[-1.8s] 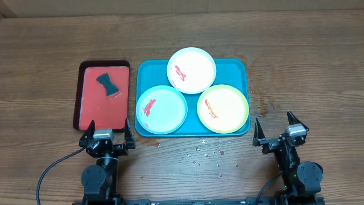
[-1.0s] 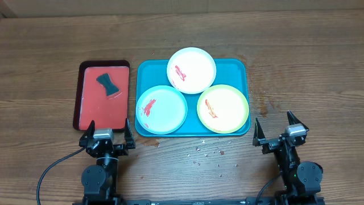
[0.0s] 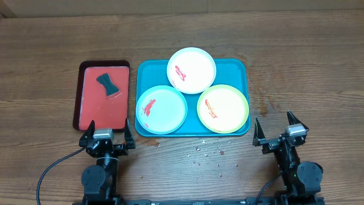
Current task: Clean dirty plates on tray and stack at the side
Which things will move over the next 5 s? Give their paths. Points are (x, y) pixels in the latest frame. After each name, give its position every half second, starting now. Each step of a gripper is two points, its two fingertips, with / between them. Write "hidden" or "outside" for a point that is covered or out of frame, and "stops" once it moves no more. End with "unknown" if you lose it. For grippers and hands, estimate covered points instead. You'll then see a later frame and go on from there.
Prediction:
left gripper: (93, 120)/(127, 118) (93, 120)/(127, 118) (93, 120)/(127, 118) (93, 120)/(127, 118) (93, 120)/(127, 118) (94, 118)/(129, 118) (97, 114)/(133, 117) (100, 110)/(136, 117) (121, 82)/(132, 104) (113, 65)/(118, 91) (94, 60)/(102, 81)
right gripper: (257, 118)/(288, 111) (257, 118)/(288, 111) (257, 118)/(288, 111) (257, 117)/(289, 110) (257, 124)/(294, 110) (253, 120)/(282, 102) (248, 106)/(255, 86) (243, 91)/(229, 69) (244, 78)/(233, 57) (234, 68)/(225, 49) (216, 62)/(206, 47)

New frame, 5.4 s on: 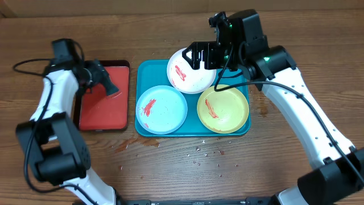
green and pink sponge: (108, 85) (108, 85) (108, 85) (108, 85) (109, 87) (110, 87) (109, 87) (109, 88) (108, 89) (96, 69) (106, 85)
left gripper: (106, 75)/(98, 87) (115, 79)/(104, 89) (113, 81)/(105, 88) (118, 81)/(103, 92) (117, 82)/(105, 92) (115, 81)/(105, 90) (113, 81)/(104, 88) (118, 79)/(100, 92) (113, 86)/(104, 93) (101, 65)/(93, 72) (110, 80)/(101, 88)

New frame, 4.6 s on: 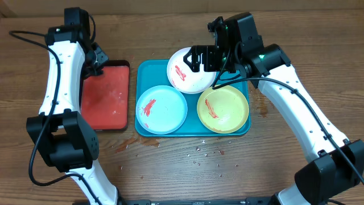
green and pink sponge: (96, 68) (108, 89) (100, 73) (109, 75) (119, 77) (132, 83) (148, 93) (158, 105) (161, 109) (159, 110) (148, 109)
left gripper: (101, 65)/(93, 72) (112, 84)/(103, 92) (104, 70)/(96, 77) (112, 72)/(105, 79) (121, 74)/(115, 80) (134, 79)/(127, 85) (150, 89)/(144, 96) (161, 101)/(155, 106) (163, 105)/(157, 109) (162, 106)/(155, 110) (152, 106)/(145, 110)
right gripper: (195, 72)/(184, 58) (196, 72)/(184, 59) (196, 72)/(184, 59) (192, 83)/(184, 73) (188, 93)/(183, 86) (185, 100)/(182, 95) (183, 104)/(180, 99) stops

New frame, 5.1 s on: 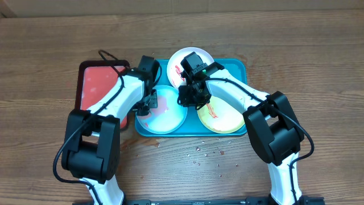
green and pink sponge: (145, 109) (159, 104) (148, 107) (143, 90) (119, 83) (107, 84) (96, 86) (88, 88) (82, 91) (78, 93) (78, 93)
light blue plate: (162, 109) (162, 106) (161, 107) (160, 102) (160, 102) (159, 100) (163, 88) (164, 83) (161, 82) (159, 77) (156, 55)
left gripper: (150, 106)/(142, 109) (162, 100)/(155, 104) (152, 104)/(144, 108) (147, 87)/(139, 92) (123, 80)/(115, 85) (111, 81)/(103, 87) (100, 83)/(92, 89) (92, 85)/(84, 91) (85, 87)/(78, 93) (81, 89)/(75, 95) (81, 89)/(75, 95)
right gripper: (183, 105)/(179, 101) (183, 105)/(179, 101) (183, 105)/(179, 101) (182, 105)/(178, 101) (181, 105)/(177, 101) (177, 98)/(173, 95) (175, 91)/(172, 88) (174, 86)/(171, 82) (174, 82)/(170, 77) (173, 75)/(170, 70) (173, 59)/(170, 54)

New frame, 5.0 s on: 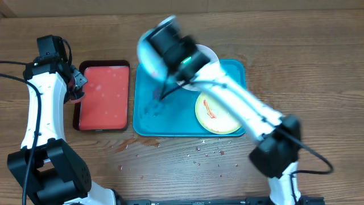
green and pink sponge: (78, 93) (80, 92) (81, 91) (82, 91) (82, 91) (82, 91) (82, 91) (82, 91) (82, 91) (100, 83) (128, 73)
light blue plate: (156, 55) (257, 36) (272, 59) (271, 65) stops
white plate: (195, 67) (195, 67) (195, 67) (195, 67) (195, 67) (192, 69) (187, 72) (182, 75) (176, 76) (174, 77) (171, 83)
left gripper: (81, 89)/(75, 95) (83, 88)/(76, 94) (84, 87)/(77, 93) (85, 87)/(78, 93) (85, 87)/(78, 93) (85, 87)/(78, 93) (85, 87)/(78, 93) (85, 87)/(78, 93) (85, 87)/(78, 93) (102, 79)/(96, 87) (129, 70)/(126, 78)
right gripper: (173, 59)/(170, 54) (284, 43)/(280, 38) (295, 72)/(293, 67) (281, 69)/(273, 61) (240, 67)/(234, 57) (214, 69)/(210, 60) (208, 74)/(205, 67) (202, 77)/(199, 71) (196, 76)/(193, 70) (195, 77)/(192, 71) (191, 86)/(188, 80)

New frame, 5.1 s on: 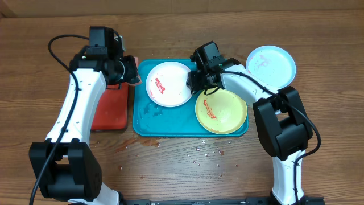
green and pink sponge: (134, 71) (139, 71) (158, 79) (168, 86) (162, 83) (159, 82) (160, 85) (136, 84) (97, 84) (91, 87) (92, 88)
white plate: (170, 84) (170, 84) (169, 85) (169, 85) (168, 85) (167, 85) (167, 86) (166, 85) (166, 79) (171, 63) (180, 74)
left gripper: (135, 68)/(133, 76) (140, 68)/(138, 76) (160, 75)/(156, 82) (170, 82)/(164, 88) (165, 80)/(159, 86) (162, 79)/(156, 84) (163, 81)/(156, 87) (140, 80)/(133, 86) (101, 80)/(94, 86) (96, 83)/(88, 89) (96, 84)/(88, 90)
right gripper: (191, 88)/(188, 82) (189, 82)/(185, 74) (192, 83)/(189, 77) (192, 84)/(189, 77) (191, 84)/(188, 77) (190, 84)/(188, 77) (190, 84)/(187, 78) (188, 84)/(185, 77) (185, 77)/(181, 71) (185, 66)/(182, 61) (192, 75)/(188, 69)

